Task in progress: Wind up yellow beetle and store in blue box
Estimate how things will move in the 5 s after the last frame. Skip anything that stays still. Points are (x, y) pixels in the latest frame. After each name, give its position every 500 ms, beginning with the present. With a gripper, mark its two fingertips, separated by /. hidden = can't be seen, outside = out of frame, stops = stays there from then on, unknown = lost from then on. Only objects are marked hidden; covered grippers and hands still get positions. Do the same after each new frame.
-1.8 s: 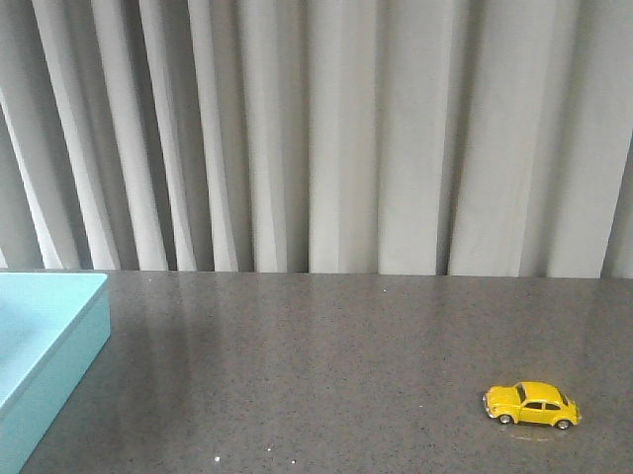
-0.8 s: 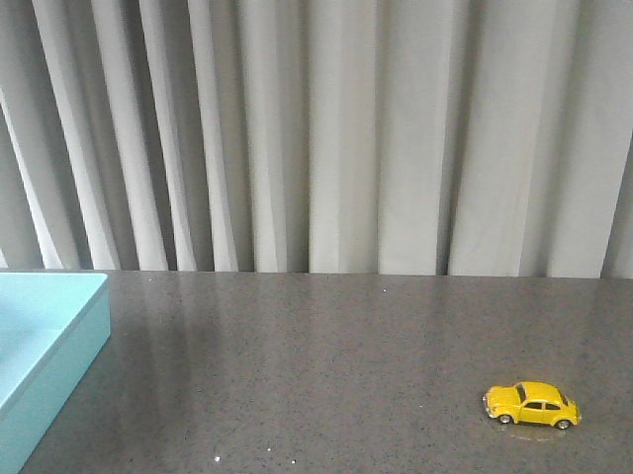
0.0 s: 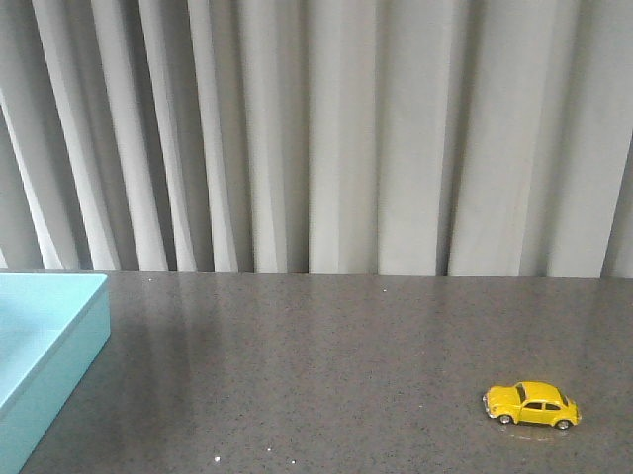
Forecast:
robot's right gripper: outside outside outside outside outside (615, 418)/outside (534, 386)/(590, 385) (532, 379)/(585, 384) (515, 385)/(564, 390) (511, 392)/(557, 398) (515, 394)/(560, 399)

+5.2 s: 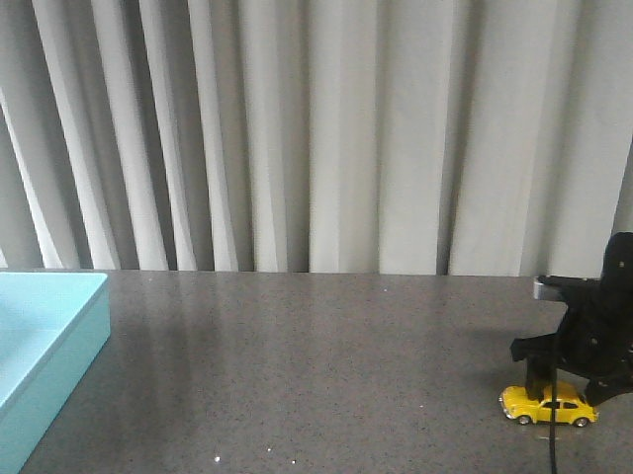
yellow toy beetle car: (549, 404) (621, 405) (629, 392) (626, 387) (552, 386) (379, 385) (274, 385) (240, 385) stops
robot's left gripper: outside outside outside outside outside outside outside outside outside (62, 304)/(102, 330) (168, 347)/(183, 380)
robot's right gripper: (536, 395)/(583, 401) outside outside outside outside (609, 429)/outside outside outside outside stops

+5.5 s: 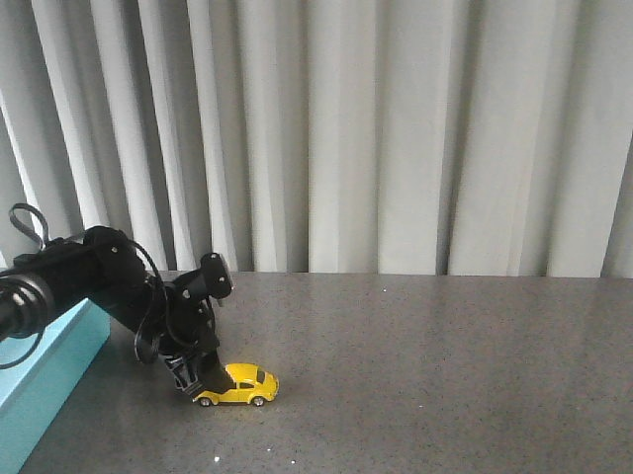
yellow toy beetle car: (236, 385) (238, 385) (243, 384) (234, 353) (152, 316) (46, 311) (12, 346) (10, 375) stops
robot's left gripper: (215, 353)/(225, 383) (229, 373)/(238, 401) (232, 379)/(238, 400) (227, 357)/(236, 376) (153, 300)/(174, 312) outside/(12, 299) outside outside/(1, 383) outside outside outside

